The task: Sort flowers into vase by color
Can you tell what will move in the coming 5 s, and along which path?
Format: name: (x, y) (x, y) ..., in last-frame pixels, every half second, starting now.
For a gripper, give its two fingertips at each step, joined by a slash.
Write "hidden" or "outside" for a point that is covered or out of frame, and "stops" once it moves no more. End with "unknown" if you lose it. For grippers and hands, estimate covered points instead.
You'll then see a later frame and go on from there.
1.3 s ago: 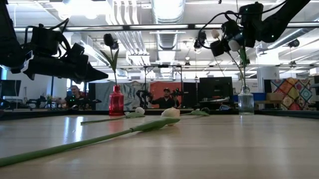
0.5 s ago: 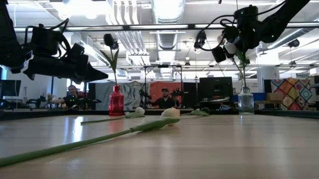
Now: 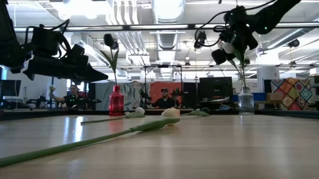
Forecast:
black tulip: (112, 61) (112, 61) (112, 61) (112, 61) (112, 61) (112, 61) (118, 61) stops
robot's left gripper: (108, 78)/(108, 78) (108, 79)/(108, 79) (108, 80)/(108, 80) (112, 78)/(112, 78) (118, 80)/(118, 80) (122, 91)/(122, 91) (114, 98)/(114, 98) (91, 107)/(91, 107) (29, 91)/(29, 91) outside outside
robot's right gripper: (228, 58)/(229, 58) (229, 56)/(235, 54) (225, 43)/(229, 41) (205, 32)/(205, 32) (184, 29)/(184, 29) (177, 33)/(177, 33) (185, 41)/(185, 41) (187, 43)/(187, 43) (190, 49)/(190, 49) stops

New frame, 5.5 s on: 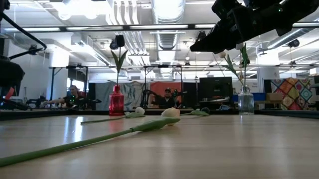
black tulip: (119, 61) (119, 61) (119, 61) (119, 61) (119, 61) (119, 61) (116, 61) (112, 61) stops
dark red tulip: hidden (39, 83) (85, 56) (107, 43) (115, 47) (116, 46) (116, 46) (116, 47) (116, 46) (117, 52) (118, 57)
robot's left gripper: outside (54, 82)/(55, 82) (99, 36)/(99, 36) (111, 20)/(111, 20) (119, 28)/(119, 28) (119, 26)/(119, 26) (118, 30)/(118, 30) (118, 28)/(118, 28) (119, 27)/(119, 27) (120, 32)/(120, 32) (121, 40)/(121, 40)
robot's right gripper: (191, 48)/(191, 48) (189, 43)/(189, 43) (187, 44)/(187, 44) (185, 33)/(185, 33) stops

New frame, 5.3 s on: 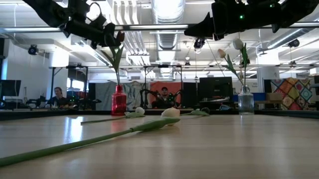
black tulip: (113, 61) (112, 61) (111, 61) (110, 62) (116, 61) (117, 61) (117, 61) (117, 61) (117, 61) (117, 61) (120, 61)
dark red tulip: (118, 60) (120, 60) (120, 60) (118, 61) (116, 62) (115, 64) (114, 65) stops
robot's left gripper: (121, 44)/(121, 44) (122, 47)/(124, 46) (119, 46)/(122, 45) (117, 51)/(121, 50) (112, 47)/(115, 47) (103, 50)/(107, 50) (105, 53)/(106, 52) (109, 58)/(109, 58) (112, 67)/(112, 67) (120, 89)/(120, 89) (120, 114)/(120, 114)
robot's right gripper: (185, 33)/(185, 33) (185, 33)/(185, 33) (186, 40)/(186, 40) (186, 40)/(186, 40) (186, 40)/(186, 40) (186, 42)/(186, 42) (191, 56)/(191, 56) (205, 79)/(207, 80) (203, 99)/(212, 104) (197, 95)/(205, 99) (196, 94)/(204, 97)

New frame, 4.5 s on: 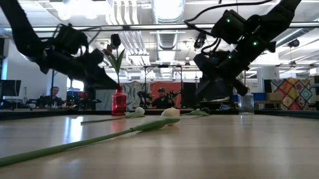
black tulip: (117, 61) (120, 61) (123, 62) (124, 62) (122, 61) stops
white tulip: (120, 117) (122, 116) (125, 115) (120, 116) (119, 116) (119, 116) (122, 116) (123, 102) (128, 59) (133, 47) (143, 42)
robot's left gripper: (120, 89)/(120, 89) (120, 114)/(120, 114) (127, 122)/(131, 121) (125, 120)/(125, 120) (117, 97)/(117, 97) (120, 111)/(125, 111) (127, 120)/(129, 120) (128, 107)/(129, 107) (134, 52)/(134, 52) (142, 35)/(142, 35) (150, 42)/(149, 42)
robot's right gripper: (197, 95)/(205, 99) (196, 94)/(204, 97) (197, 95)/(204, 97) (197, 95)/(204, 97) (192, 90)/(198, 92) (189, 86)/(195, 88) (189, 86)/(195, 88) (187, 81)/(192, 84) (165, 37)/(166, 44) (145, 27)/(149, 35) (141, 24)/(142, 24)

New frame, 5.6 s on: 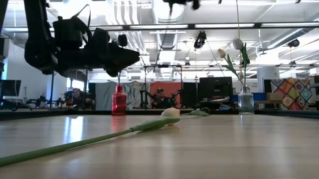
white tulip: (163, 33) (215, 27) (222, 33) (229, 38) (235, 44) (239, 48) (242, 50) (245, 51) (244, 50) (244, 51) (245, 57)
robot's left gripper: (140, 59)/(140, 55) (137, 60)/(137, 57) (137, 62)/(137, 59) (136, 63)/(136, 60) stops
robot's right gripper: (163, 1)/(163, 1) outside (228, 13)/(228, 13) (224, 19)/(224, 19) (227, 37)/(228, 37) (233, 38)/(233, 38) (235, 43)/(236, 43) (240, 40)/(240, 40) (240, 40)/(240, 40) (238, 42)/(239, 42) (239, 47)/(239, 47)

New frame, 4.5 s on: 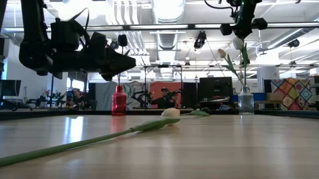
white tulip: (244, 51) (245, 57) (245, 62) (244, 64) (242, 64) stops
robot's left gripper: (136, 64)/(137, 61) (136, 64)/(137, 61) (136, 65)/(137, 61) (136, 65)/(137, 61) (136, 65)/(137, 61) (136, 65)/(137, 61) (136, 66)/(137, 63) (137, 65)/(137, 62) (155, 65)/(155, 64) (171, 78)/(171, 78) (187, 104)/(190, 105)
robot's right gripper: (238, 42)/(239, 42) (239, 47)/(239, 47) (241, 54)/(242, 54) (237, 51)/(242, 50) (232, 47)/(239, 46) (234, 41)/(235, 41) (232, 48)/(232, 48) (230, 36)/(230, 36) (221, 23)/(221, 23) (226, 17)/(226, 17) (226, 22)/(226, 22)

